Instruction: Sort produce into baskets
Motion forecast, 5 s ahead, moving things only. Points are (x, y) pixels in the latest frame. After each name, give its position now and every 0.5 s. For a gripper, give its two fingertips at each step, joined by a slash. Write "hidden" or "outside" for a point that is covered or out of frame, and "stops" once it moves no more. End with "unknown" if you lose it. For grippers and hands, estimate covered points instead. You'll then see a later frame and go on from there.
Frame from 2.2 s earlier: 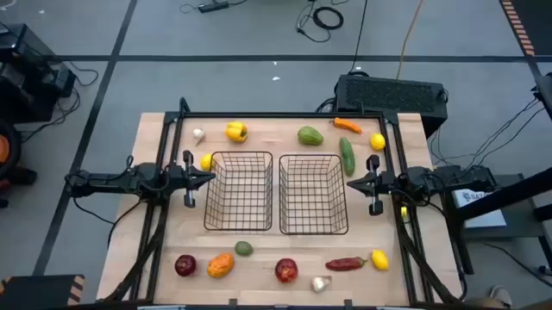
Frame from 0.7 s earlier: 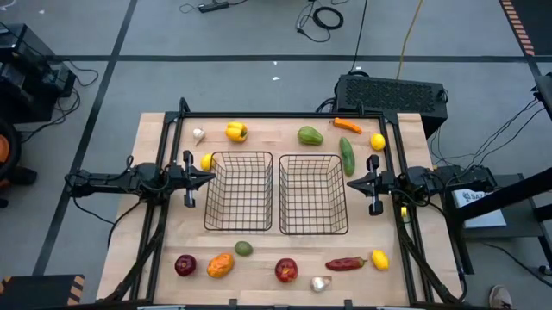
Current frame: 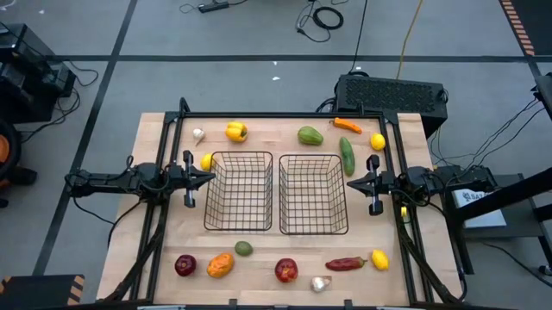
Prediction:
robot's left gripper: (216, 176)/(216, 177) (216, 176)/(216, 177) (216, 176)/(216, 177) (216, 176)/(216, 177) (216, 176)/(216, 177) (215, 173)/(216, 174) (215, 172)/(215, 174) (205, 157)/(205, 157) (209, 150)/(209, 151) (219, 152)/(219, 153) (228, 151)/(228, 153)
robot's right gripper: (347, 184)/(347, 184) (347, 184)/(347, 184) (347, 184)/(347, 184) (347, 184)/(347, 184) (347, 184)/(347, 184) (347, 184)/(347, 184) (347, 184)/(347, 184) (347, 184)/(347, 184) (348, 180)/(348, 180) (361, 154)/(361, 154) (346, 154)/(346, 154)

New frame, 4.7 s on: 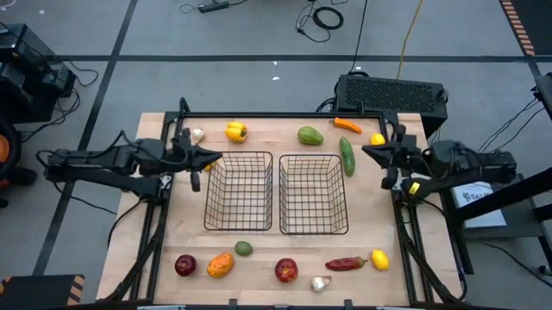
robot's left gripper: (224, 154)/(224, 155) (228, 149)/(228, 150) (207, 116)/(208, 117) (197, 115)/(200, 116) (190, 115)/(201, 119) (195, 124)/(206, 128) (190, 126)/(207, 133) (189, 131)/(205, 137) stops
robot's right gripper: (360, 149)/(360, 149) (339, 161)/(339, 161) (334, 173)/(335, 171) (332, 176)/(333, 174) (333, 176)/(333, 173) (332, 176)/(333, 174) (328, 179)/(329, 177) stops

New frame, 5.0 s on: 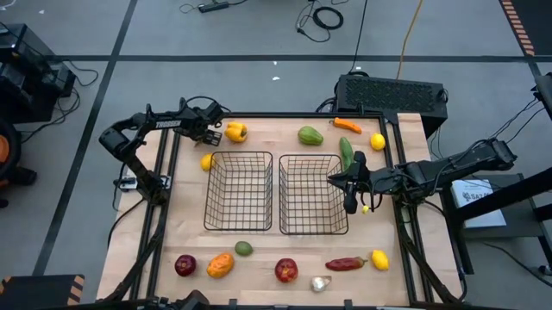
white garlic bulb: hidden hidden (222, 152) hidden hidden hidden (235, 172) stops
robot's left gripper: (191, 134)/(203, 138) (199, 118)/(210, 124) (216, 133)/(225, 141) (228, 166)/(236, 176) (228, 168)/(236, 179) (225, 161)/(237, 175) (233, 168)/(245, 185) (237, 183)/(246, 203) stops
robot's right gripper: (327, 181)/(328, 178) (327, 181)/(328, 178) (328, 187)/(328, 184) (322, 187)/(322, 184) (323, 189)/(323, 186) (336, 228)/(335, 225) (345, 254)/(345, 251) (359, 277)/(359, 274) (362, 277)/(361, 264) (357, 272)/(355, 253) (358, 268)/(357, 255)

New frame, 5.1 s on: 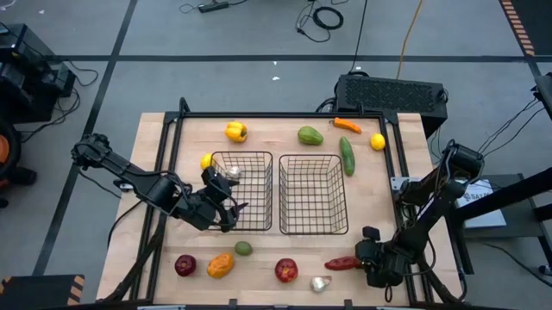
red chili pepper: (345, 263) (347, 282) (326, 242) (304, 203) (298, 192) (297, 190) (296, 189) (295, 188) (273, 185) (256, 181) (252, 179)
robot's left gripper: (240, 183)/(249, 203) (243, 178)/(252, 198) (254, 176)/(262, 198) (262, 181)/(267, 205) (278, 180)/(282, 205) (283, 182)/(285, 202) (284, 182)/(285, 194) (284, 184)/(285, 192) (266, 179)/(268, 186) (234, 174)/(238, 179) (245, 178)/(250, 182)
robot's right gripper: (358, 267)/(357, 257) (360, 286)/(359, 277) (337, 263)/(336, 253) (314, 202)/(315, 193) (310, 193)/(312, 184) (308, 192)/(310, 183) (308, 191)/(310, 182) (308, 192)/(310, 182) (310, 198)/(314, 177) (320, 199)/(326, 178) (320, 207)/(326, 185)

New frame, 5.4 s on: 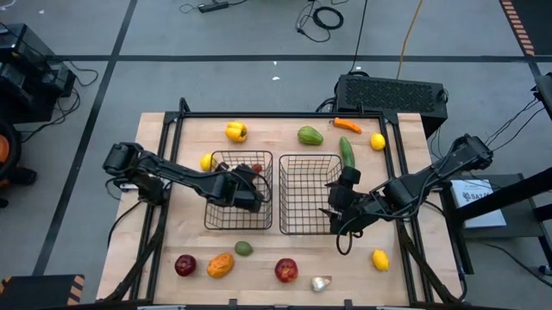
orange chili pepper: (347, 125) (347, 125) (347, 125) (347, 125) (347, 125) (346, 125) (346, 125) (345, 124) (341, 122) (329, 125) (314, 158)
robot's left gripper: (244, 174)/(252, 181) (245, 172)/(258, 185) (243, 156)/(254, 173) (241, 150)/(252, 168) (243, 149)/(252, 168) (243, 145)/(253, 164) (243, 142)/(253, 161) (243, 142)/(253, 161) (243, 142)/(253, 161) (246, 141)/(255, 160) (257, 147)/(264, 166)
robot's right gripper: (321, 207)/(326, 186) (320, 207)/(326, 186) (319, 193)/(327, 172) (335, 131)/(346, 114) (343, 124)/(355, 113) (344, 133)/(354, 122) (345, 136)/(351, 129) (347, 126)/(350, 122) (346, 125)/(349, 122) (334, 126)/(336, 123) (316, 150)/(317, 146)

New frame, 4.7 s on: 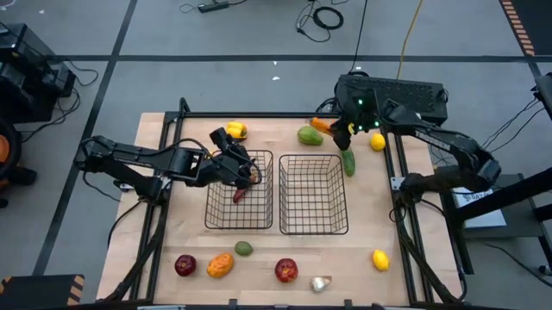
orange chili pepper: (323, 127) (307, 178) (305, 185) hidden hidden hidden hidden hidden hidden (240, 197) (241, 195)
robot's left gripper: (247, 138)/(256, 157) (258, 150)/(265, 170) (258, 154)/(264, 174) (258, 154)/(264, 174) (257, 154)/(264, 174) (257, 154)/(264, 174) (252, 155)/(258, 176) (226, 151)/(235, 171) (225, 150)/(234, 169) (221, 153)/(231, 171) (224, 198)/(226, 218)
robot's right gripper: (328, 131)/(329, 128) (310, 159)/(311, 155) (315, 182)/(316, 176) (306, 195)/(302, 182) (306, 193)/(302, 183) (303, 189)/(302, 184) (287, 195)/(285, 190) (248, 195)/(245, 190) (244, 190)/(241, 183) (252, 187)/(247, 174) (296, 208)/(294, 194)

